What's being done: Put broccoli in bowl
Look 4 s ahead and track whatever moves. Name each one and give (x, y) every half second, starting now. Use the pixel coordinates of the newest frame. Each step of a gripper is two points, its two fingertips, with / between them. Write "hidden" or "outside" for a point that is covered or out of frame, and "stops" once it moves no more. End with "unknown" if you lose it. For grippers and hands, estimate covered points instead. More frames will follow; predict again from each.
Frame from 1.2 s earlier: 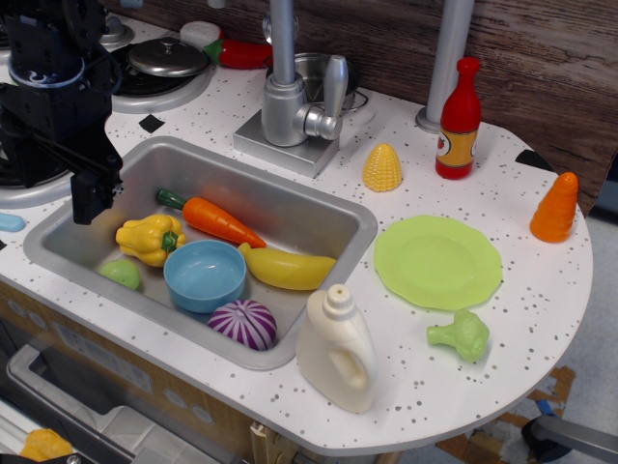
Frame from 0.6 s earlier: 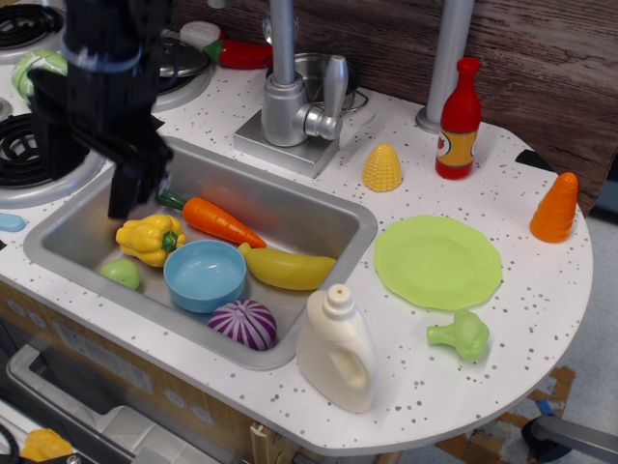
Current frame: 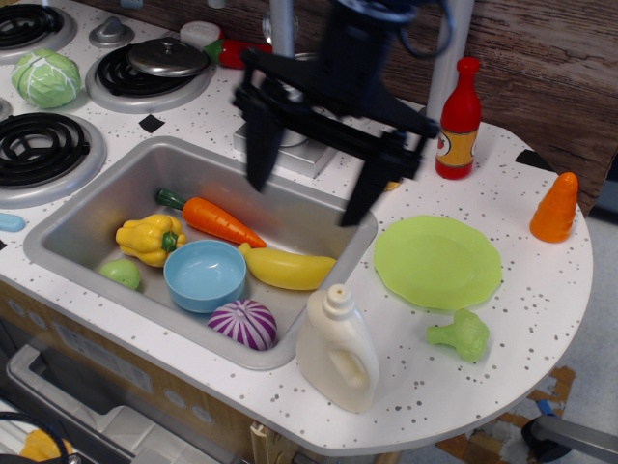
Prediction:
green toy broccoli: (462, 335) (462, 335) (462, 335) (462, 335) (451, 335) (432, 336) (393, 289) (289, 213) (210, 184)
black robot gripper: (257, 190)/(348, 225) (391, 278)/(483, 299) (424, 312)/(505, 322) (434, 322)/(511, 323) (414, 335)/(488, 333) (392, 338)/(462, 339) (355, 286)/(423, 296) (260, 203)/(317, 227) (188, 171)/(237, 200)

